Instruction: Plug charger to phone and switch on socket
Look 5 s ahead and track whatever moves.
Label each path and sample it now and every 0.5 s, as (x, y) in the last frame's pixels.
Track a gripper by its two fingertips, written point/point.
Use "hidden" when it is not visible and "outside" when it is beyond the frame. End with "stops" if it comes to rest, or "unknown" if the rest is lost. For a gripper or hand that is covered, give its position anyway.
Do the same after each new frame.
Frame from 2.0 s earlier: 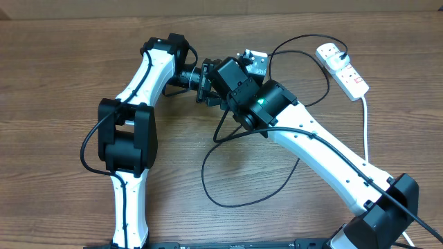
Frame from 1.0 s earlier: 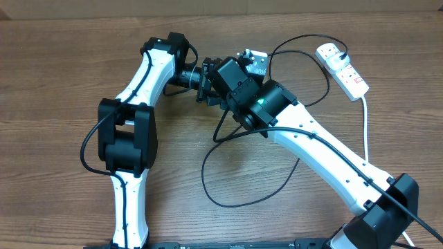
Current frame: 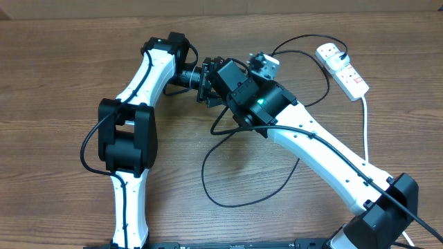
Galaxy smartphone: hidden hidden hidden hidden hidden hidden (224, 81) (194, 62) (189, 66) (184, 70) (184, 70)
robot's left gripper: (238, 98)/(244, 73) (238, 99)/(244, 71) (240, 91)/(242, 78) (240, 89)/(242, 80) (241, 84)/(241, 84) (241, 83)/(241, 83) (235, 86)/(235, 86) (192, 68)/(192, 68) (186, 70)/(186, 70) stops
robot's right gripper: (247, 92)/(247, 92) (246, 91)/(247, 92) (238, 89)/(238, 89) (235, 87)/(235, 87) (237, 86)/(237, 93) (234, 76)/(247, 101) (267, 70)/(297, 96) (268, 92)/(292, 107) (248, 119)/(266, 127) (238, 123)/(252, 131) (240, 118)/(252, 125)

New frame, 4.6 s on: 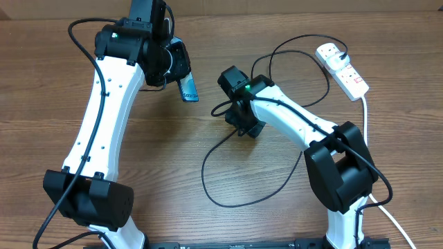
Galaxy smartphone: (184, 70) (184, 70) (184, 71) (184, 71) (184, 71) (184, 71) (184, 71) (187, 54) (181, 37) (183, 44) (193, 51)
black charger cable: (273, 120) (273, 120) (273, 120) (273, 120) (273, 120) (273, 120) (273, 120) (273, 120) (269, 118) (266, 117) (265, 116)
robot's left gripper: (185, 73)/(185, 73) (185, 73)/(185, 73) (185, 73)/(185, 73) (185, 73)/(185, 73) (185, 73)/(185, 73) (185, 73)/(185, 73) (185, 73)/(185, 73) (191, 63)/(191, 63) (177, 33)/(177, 33) (192, 46)/(192, 46) (200, 53)/(200, 53)
robot's right gripper: (238, 122)/(251, 130) (241, 117)/(252, 125) (241, 116)/(252, 124) (242, 118)/(252, 126) (243, 122)/(252, 128) (242, 124)/(248, 128) (244, 126)/(244, 126) (241, 126)/(241, 126) (220, 106)/(220, 106) (200, 120)/(200, 120) (198, 120)/(198, 120)

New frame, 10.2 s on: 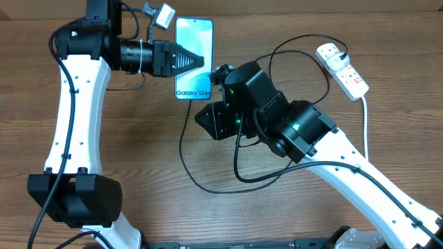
Galaxy smartphone: (194, 58) (157, 75) (138, 87) (135, 90) stops
robot's left gripper: (200, 61)/(200, 61) (152, 82)/(152, 82) (140, 86)/(140, 86) (132, 91)/(132, 91) stops
robot's right gripper: (200, 119)/(208, 117) (206, 116)/(228, 115) (191, 86)/(216, 88) (189, 91)/(206, 95) (190, 98)/(206, 101) (190, 110)/(205, 111) (202, 119)/(216, 121) (209, 104)/(219, 108) (210, 105)/(220, 108) (207, 111)/(216, 114) (211, 110)/(215, 112)

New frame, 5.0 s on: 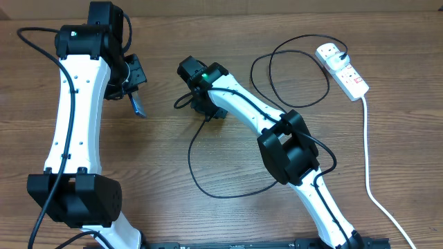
Galaxy smartphone: (134, 90) (140, 68) (146, 46) (148, 34) (146, 35) (143, 36) (144, 36) (144, 36) (144, 36) (145, 36) (148, 37)
black charger cable: (267, 116) (265, 112) (262, 109) (259, 107) (255, 108) stops
robot's left gripper: (132, 90)/(132, 90) (132, 89)/(132, 89) (154, 66)/(154, 66) (146, 26)/(146, 26) (150, 29)/(150, 29) (152, 33)/(152, 33) (152, 32)/(152, 32) (152, 32)/(152, 32) (152, 32)/(152, 32) (155, 32)/(155, 32) (157, 32)/(157, 32)
robot's right gripper: (211, 110)/(215, 112) (212, 109)/(212, 109) (208, 99)/(208, 99) (175, 94)/(175, 94) (163, 103)/(163, 103) (160, 99)/(160, 99) (162, 97)/(162, 97) (161, 97)/(161, 97) (160, 97)/(160, 97) (160, 97)/(160, 97) (165, 96)/(165, 96)

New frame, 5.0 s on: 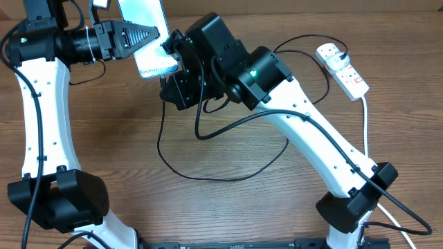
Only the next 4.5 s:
Galaxy smartphone: (148, 37) (149, 37) (150, 37) (155, 39) (134, 65) (132, 68) (132, 70) (132, 71) stops
black charger cable: (252, 107) (253, 108) (253, 108) (255, 109) (261, 108) (260, 107) (260, 107) (260, 107) (261, 108) (267, 115)
robot's left gripper: (157, 32)/(157, 32) (158, 33)/(158, 33) (159, 33)/(159, 33) (161, 42)/(161, 42) (138, 68)/(138, 68) (136, 72)/(136, 72) (135, 74)/(136, 73) stops
robot's right gripper: (165, 96)/(165, 96) (165, 97)/(165, 97) (165, 97)/(165, 97) (177, 99)/(177, 99) (216, 111)/(216, 111) (210, 126)/(227, 125) (206, 181)/(230, 171) (206, 182)/(230, 173) (215, 186)/(240, 178) (240, 188)/(266, 185)

